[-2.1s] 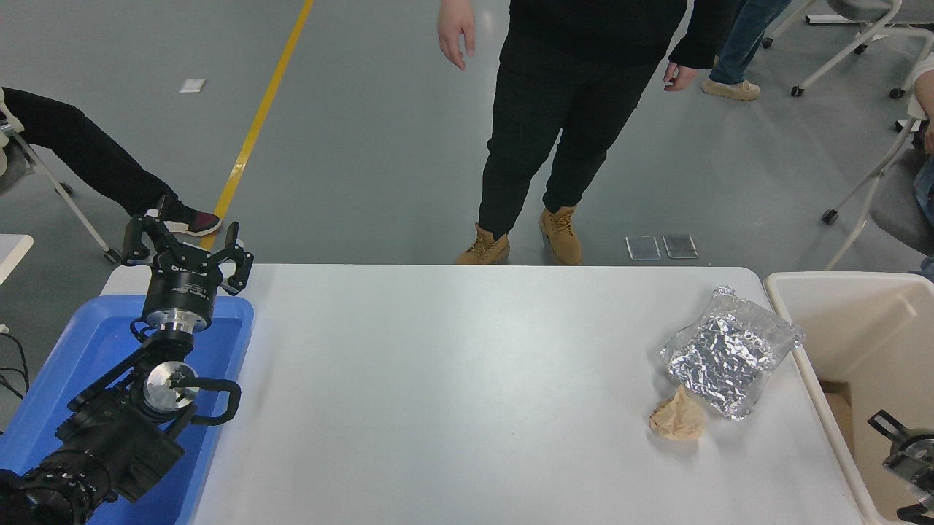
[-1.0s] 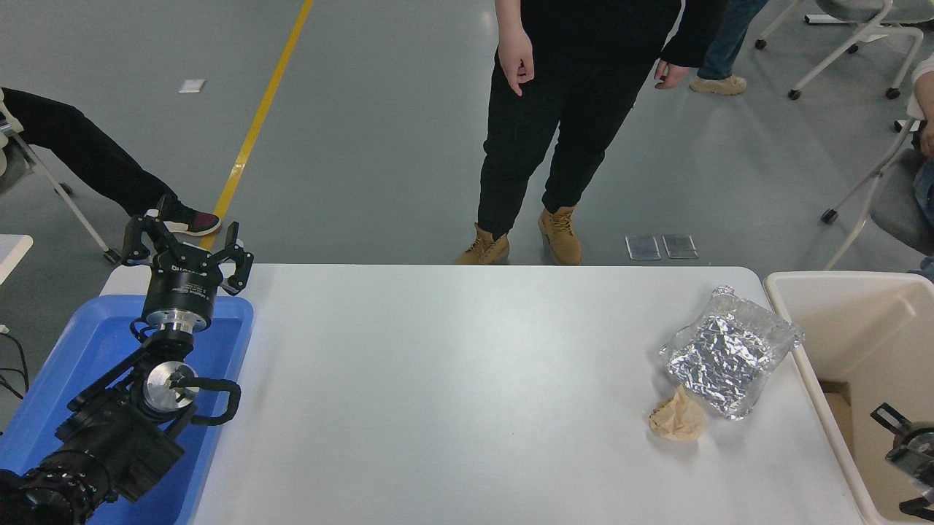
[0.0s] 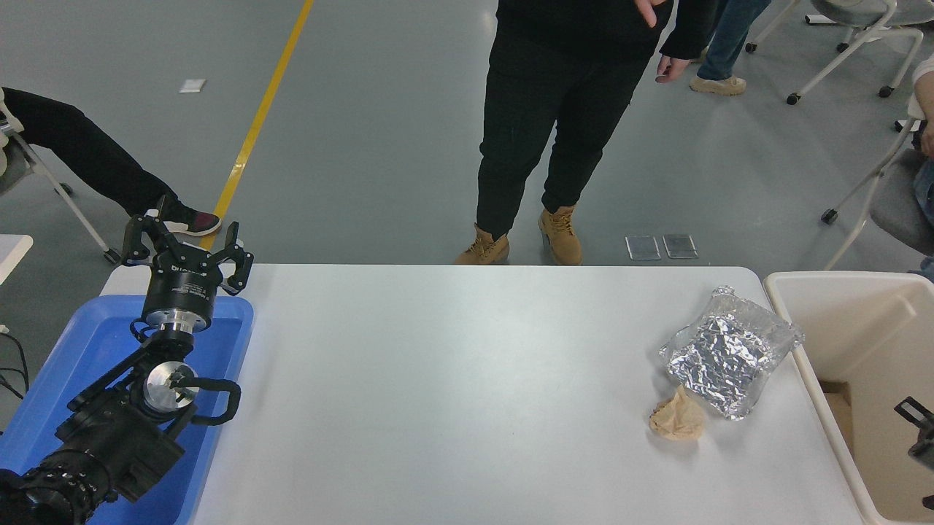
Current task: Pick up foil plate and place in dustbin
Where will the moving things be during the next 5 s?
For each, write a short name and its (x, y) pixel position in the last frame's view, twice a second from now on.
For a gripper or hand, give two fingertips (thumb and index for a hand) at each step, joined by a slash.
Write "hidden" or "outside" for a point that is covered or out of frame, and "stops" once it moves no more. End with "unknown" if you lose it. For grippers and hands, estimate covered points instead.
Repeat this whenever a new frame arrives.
left hand: (661, 1)/(652, 25) outside outside outside outside outside (647, 4)/(648, 25) (664, 7)/(659, 26) (665, 22)/(652, 42) (615, 43)/(602, 64) (544, 64)/(532, 82)
robot's right gripper: outside outside outside outside outside (841, 125)/(913, 158) (755, 214)/(828, 241) (721, 263)/(800, 280) (739, 288)/(818, 303) (768, 324)/(836, 357) (770, 347)/(831, 383)

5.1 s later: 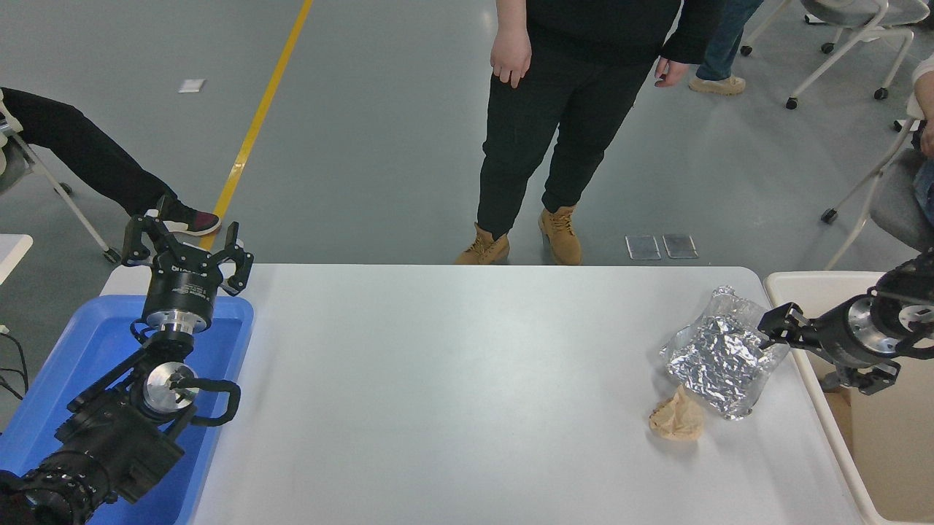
crumpled foil plate: (730, 351) (730, 351) (730, 351) (731, 356) (727, 320) (775, 253) (823, 182) (850, 146) (882, 151) (931, 174) (933, 273)
left hand: (527, 69)/(515, 86) (540, 76)/(532, 102) (566, 73)/(558, 86) (520, 79)/(509, 93) outside outside (508, 78)/(493, 89) outside outside (466, 52)/(457, 63) (490, 70)/(483, 82)
right hand: (658, 74)/(657, 85) (664, 71)/(664, 80) (660, 76)/(658, 86) (664, 72)/(664, 82) (661, 71)/(661, 80) (660, 69)/(661, 77) (656, 75)/(656, 85) (658, 74)/(658, 85) (663, 75)/(663, 85) (663, 76)/(664, 85) (633, 84)/(633, 94)
robot's right gripper: (768, 349)/(827, 384) (765, 357)/(814, 386) (764, 371)/(783, 383) (766, 379)/(766, 379) (765, 344)/(765, 344) (812, 283)/(812, 283) (874, 202)/(874, 202) (903, 167)/(903, 167) (920, 166)/(920, 166) outside outside

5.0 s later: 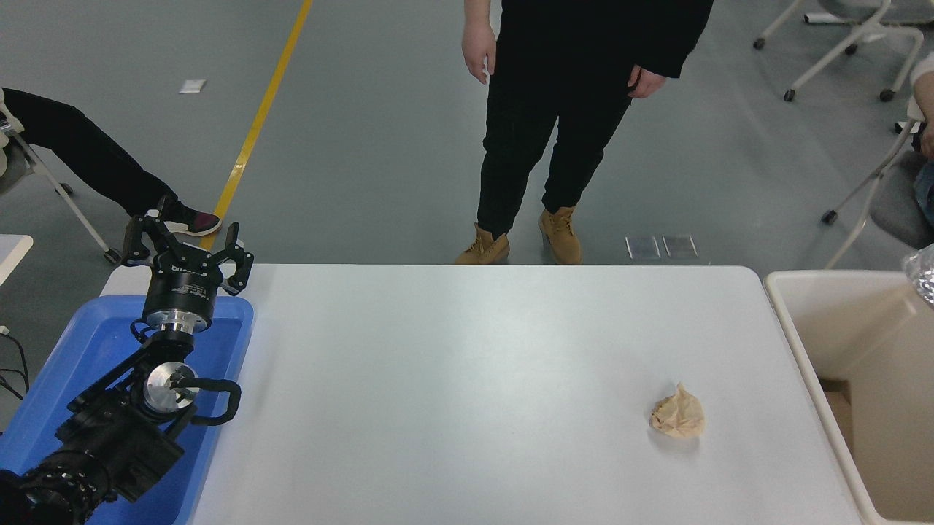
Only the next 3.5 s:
crumpled foil plate: (933, 280) (923, 367) (872, 433) (838, 488) stops
left hand: (492, 71)/(485, 83) (553, 71)/(547, 85) (529, 69)/(520, 82) (538, 69)/(531, 84) outside outside outside (595, 12)/(585, 19)
right hand: (630, 85)/(630, 95) (643, 77)/(643, 85) (645, 74)/(645, 83) stops
robot's right gripper: outside outside outside outside (809, 217)/(860, 252) (772, 228)/(837, 250) (761, 264)/(835, 288) (744, 264)/(824, 286)

